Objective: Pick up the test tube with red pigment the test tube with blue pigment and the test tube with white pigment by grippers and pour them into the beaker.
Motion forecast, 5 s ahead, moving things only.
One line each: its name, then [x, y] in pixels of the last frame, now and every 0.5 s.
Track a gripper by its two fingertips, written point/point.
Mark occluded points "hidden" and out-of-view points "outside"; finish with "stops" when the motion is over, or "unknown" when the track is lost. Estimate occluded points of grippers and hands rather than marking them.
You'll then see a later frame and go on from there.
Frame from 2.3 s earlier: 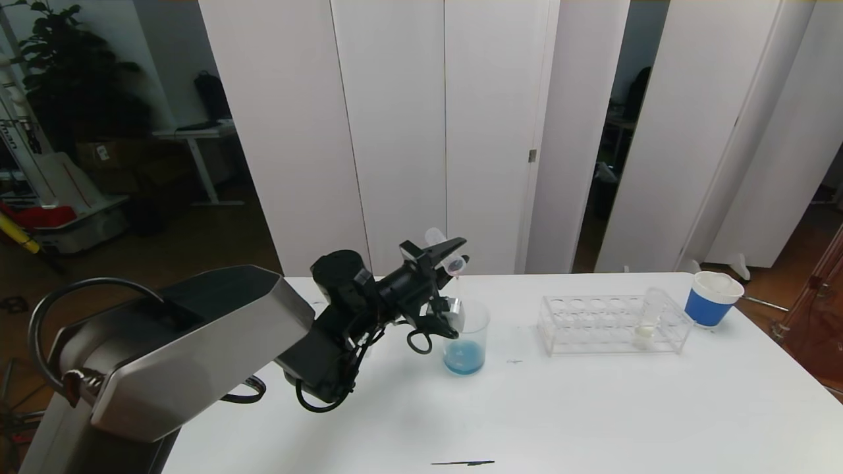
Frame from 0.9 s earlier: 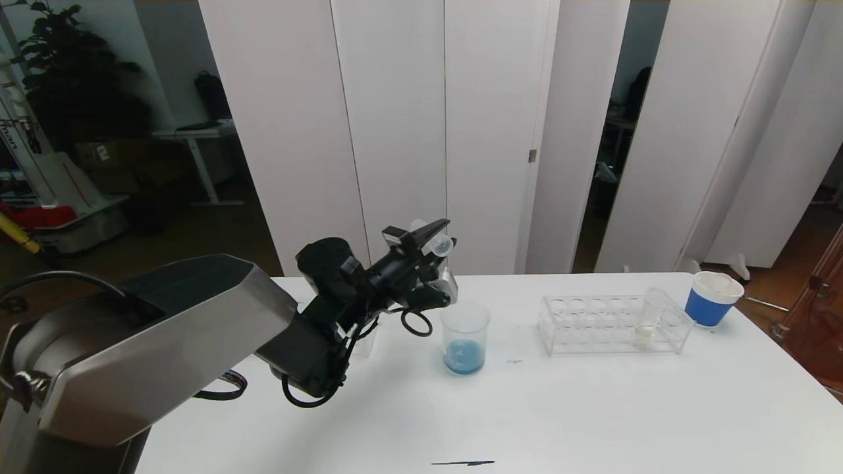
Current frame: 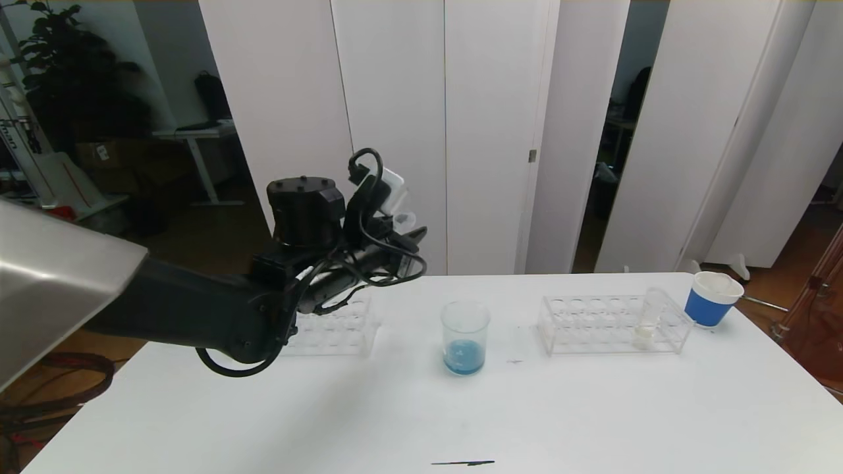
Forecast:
robot's left gripper: [406, 218]/[422, 228] [354, 228]/[375, 229] [284, 220]/[306, 219] [194, 190]/[217, 187] [173, 210]/[195, 206] [185, 240]/[205, 237] [188, 257]/[209, 254] [191, 259]/[211, 256] [190, 261]/[210, 258] [184, 263]/[213, 259] [162, 258]/[226, 251]

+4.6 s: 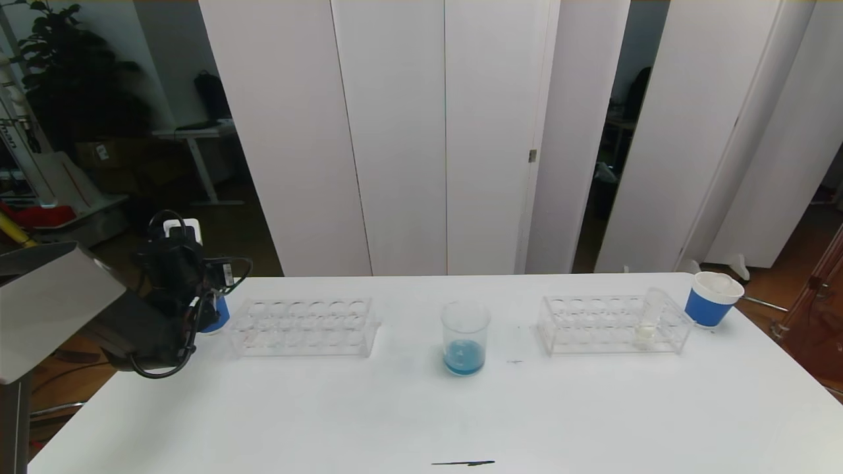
robot's left gripper: [174, 264]/[221, 257] [160, 252]/[225, 246] [127, 217]/[206, 213] outside/[105, 195] outside outside outside outside outside stops

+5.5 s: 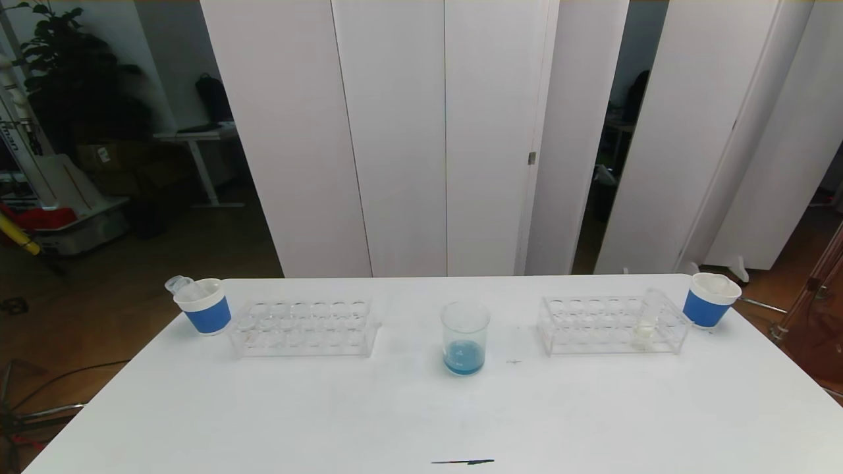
robot's right gripper: outside outside [825, 223]/outside [717, 259]/[793, 261] [687, 321]/[756, 322] [665, 320]/[728, 321] [638, 311]/[695, 310] [627, 308]/[682, 305] [633, 307]/[658, 306] [634, 308]/[650, 307] [633, 304]/[650, 303]

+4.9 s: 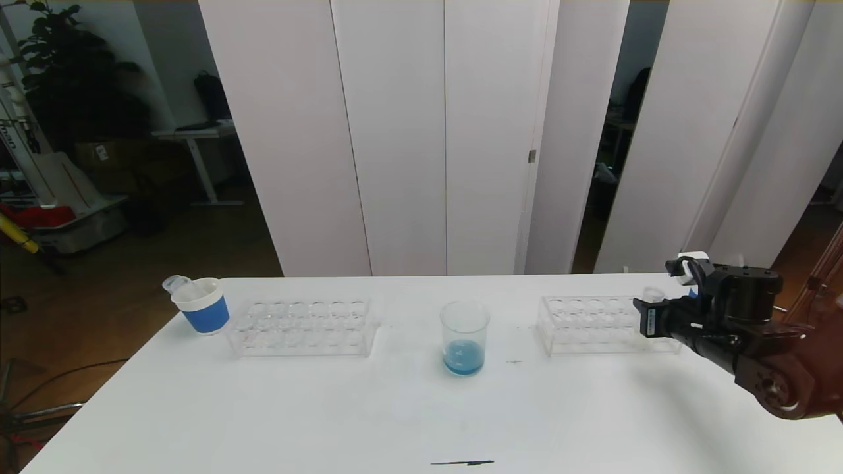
test tube with white pigment: [647, 317] [653, 292] [655, 250] [603, 198] [534, 199] [501, 216] [494, 224] [492, 226] [490, 232] stops
robot's right gripper: [633, 305]/[649, 305] [640, 286]/[657, 286] [651, 245]/[668, 244] [608, 172]/[623, 171] [511, 191]/[523, 185] [488, 205]/[500, 195] [482, 223]/[492, 208] [480, 236]/[487, 218] [482, 241]/[485, 222] [481, 248]/[482, 229] [479, 249]/[479, 231]

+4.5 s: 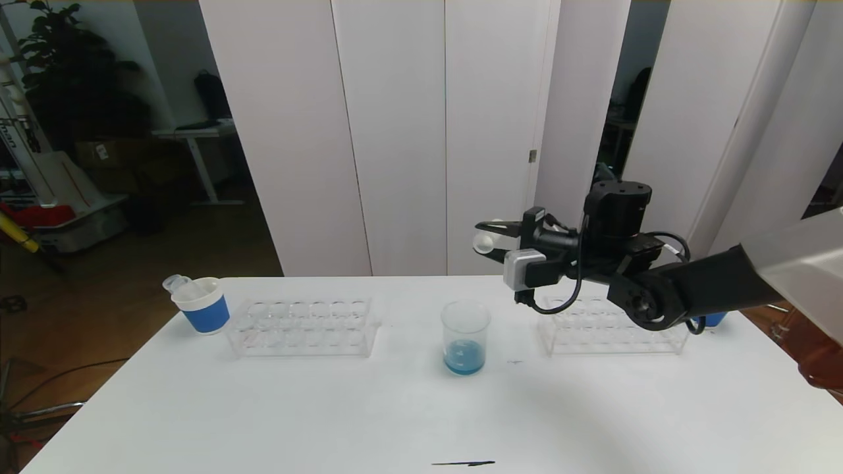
test tube with white pigment: [490, 236] [489, 236] [489, 235] [489, 234] [487, 232] [486, 231] [491, 220] [518, 201] [564, 187] [644, 190] [747, 205]
robot's right gripper: [480, 248]/[482, 229] [480, 249]/[479, 231] [479, 248]/[479, 231] [481, 249]/[480, 233] [481, 246]/[479, 230] [479, 245]/[478, 229] [478, 243]/[477, 227] [503, 197]/[507, 177] [556, 153]/[574, 141] [604, 193]/[623, 190] [725, 195]/[748, 195]

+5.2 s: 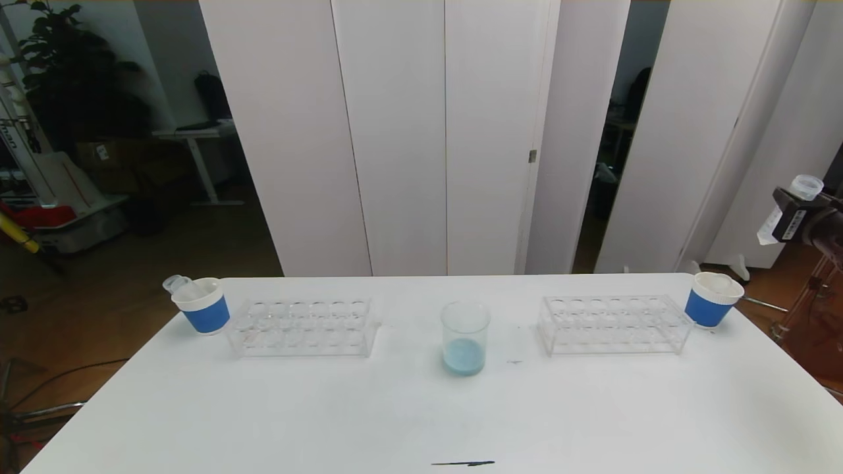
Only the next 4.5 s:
test tube with white pigment: [788, 211] [812, 219] [742, 252] [733, 270] [732, 278] [733, 285] stops
robot's right gripper: [777, 199]/[801, 199] [813, 207]/[836, 210] [739, 239]/[757, 244] [726, 260]/[743, 264] [726, 263]/[743, 268] [709, 257]/[763, 271] [734, 221]/[792, 235] outside outside outside

